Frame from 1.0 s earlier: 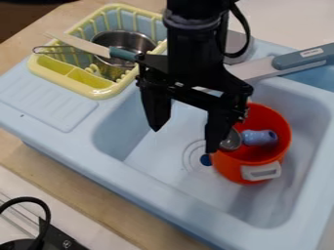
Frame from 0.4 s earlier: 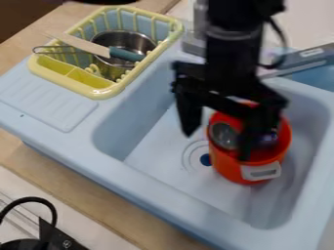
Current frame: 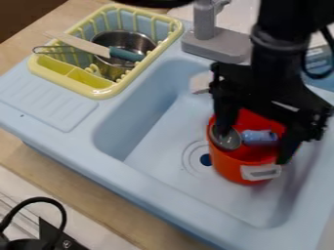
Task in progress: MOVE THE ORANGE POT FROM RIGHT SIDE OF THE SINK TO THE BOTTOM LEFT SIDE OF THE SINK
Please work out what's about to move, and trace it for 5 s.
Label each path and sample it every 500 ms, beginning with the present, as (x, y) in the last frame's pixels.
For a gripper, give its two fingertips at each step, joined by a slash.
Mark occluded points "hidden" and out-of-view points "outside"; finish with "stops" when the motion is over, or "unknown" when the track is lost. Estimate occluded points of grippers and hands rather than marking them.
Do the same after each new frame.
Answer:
orange pot: (249, 143) (249, 143) (249, 143) (246, 144) (241, 145) (236, 147) (224, 142) (199, 126) (197, 113) (185, 127) (161, 145)
grey scoop with blue handle: (242, 137) (242, 137) (242, 137) (239, 138) (235, 141) (230, 144) (217, 138) (194, 121) (190, 107) (180, 120) (158, 140)
large knife with grey-blue handle: (270, 68) (270, 68) (270, 68) (270, 68) (270, 68) (270, 68) (270, 67) (270, 66) (271, 64) (276, 69) (280, 71)
black robot gripper: (222, 136)/(281, 164) (239, 146)/(302, 161) (250, 141)/(310, 143) (260, 140)/(310, 138) (263, 144)/(299, 144) (266, 149)/(287, 149) (257, 145)/(270, 148) (231, 131)/(244, 137) (230, 119)/(245, 125) (218, 133)/(233, 140) (192, 152)/(206, 159)

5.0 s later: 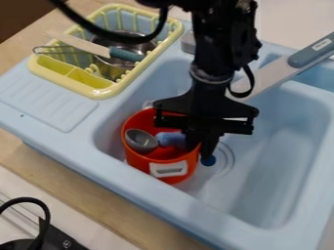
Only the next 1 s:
black robot gripper: (192, 152)/(206, 159) (179, 151)/(202, 156) (156, 148)/(210, 147)

